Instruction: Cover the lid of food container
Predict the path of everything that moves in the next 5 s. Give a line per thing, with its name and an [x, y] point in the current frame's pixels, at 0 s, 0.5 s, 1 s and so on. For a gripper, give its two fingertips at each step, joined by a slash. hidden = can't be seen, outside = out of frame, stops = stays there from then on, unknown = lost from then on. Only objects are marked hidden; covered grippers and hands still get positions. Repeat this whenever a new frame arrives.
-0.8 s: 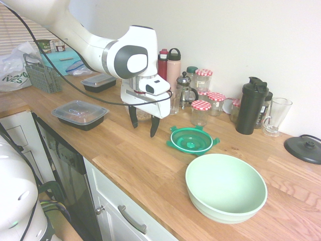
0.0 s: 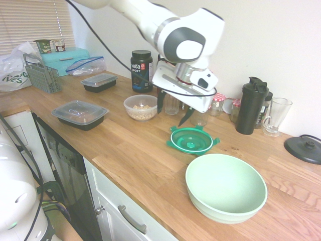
green lid with white handle: [192, 141] [192, 141] [192, 141] [192, 141] [190, 141] [188, 139] [187, 139] [185, 137] [189, 136] [185, 108] [171, 75]
robot gripper: [159, 113]/[179, 126] [187, 121]/[205, 138] [203, 127]/[218, 146] [200, 129]/[214, 149] [192, 129]/[205, 150] [191, 129]/[202, 149] [192, 135]/[199, 149] [193, 140]/[196, 148] [198, 140]/[200, 145] [195, 107]/[198, 110] [180, 65]/[184, 66]

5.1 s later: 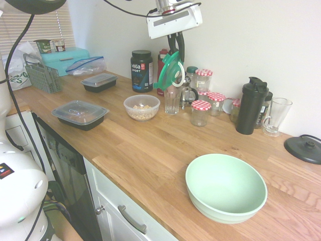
green lid with white handle: [170, 72] [166, 65] [152, 77] [147, 87] [146, 91] [142, 94] [141, 90] [139, 91] [137, 92] [135, 96] [134, 98]
robot gripper: [177, 61]/[182, 62] [168, 53]/[173, 51] [149, 65]/[154, 62] [141, 75]/[146, 72] [140, 80]/[144, 76] [136, 83]/[141, 79] [135, 79]/[140, 76] [133, 80]/[138, 76] [129, 84]/[133, 80] [122, 91]/[126, 83] [117, 89]/[123, 77]

